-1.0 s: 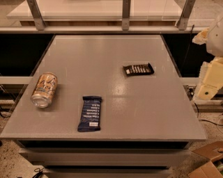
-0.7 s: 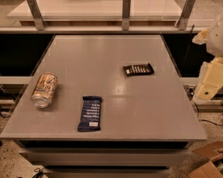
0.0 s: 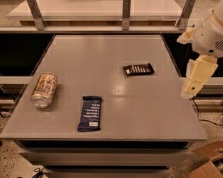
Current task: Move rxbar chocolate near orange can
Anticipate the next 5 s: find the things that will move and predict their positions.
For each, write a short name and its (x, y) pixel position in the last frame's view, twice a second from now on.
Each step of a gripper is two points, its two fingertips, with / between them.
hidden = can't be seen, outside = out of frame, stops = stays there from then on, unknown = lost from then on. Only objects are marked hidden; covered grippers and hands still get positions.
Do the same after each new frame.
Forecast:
black chocolate rxbar: (139, 70) (139, 70) (139, 70) (139, 70) (139, 70) (139, 70) (139, 70) (139, 70) (139, 70) (137, 67) (135, 64)
robot gripper: (177, 41)/(185, 97) (157, 45)/(167, 92) (139, 49)/(152, 89) (138, 47)/(151, 88) (133, 44)/(149, 83) (128, 44)/(147, 80) (124, 48)/(145, 81) (126, 53)/(144, 82) (129, 62)/(143, 82) (128, 60)/(139, 75) (128, 59)/(134, 68)

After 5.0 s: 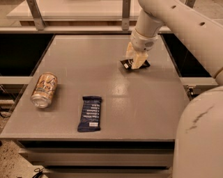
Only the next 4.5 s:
black chocolate rxbar: (135, 64) (125, 59) (116, 60) (108, 62) (93, 68) (80, 73) (71, 75) (70, 79) (69, 82) (69, 82)
orange soda can: (44, 90) (44, 90) (44, 90) (44, 90) (44, 90) (44, 90) (44, 90) (43, 90) (42, 90) (32, 91)
robot gripper: (128, 59)/(134, 68) (117, 54)/(124, 64) (108, 54)/(117, 65) (99, 58)/(110, 68) (82, 65)/(96, 73) (68, 72)/(85, 78) (59, 79)/(76, 81) (57, 78)/(76, 82) (54, 76)/(77, 83) (38, 68)/(92, 80)

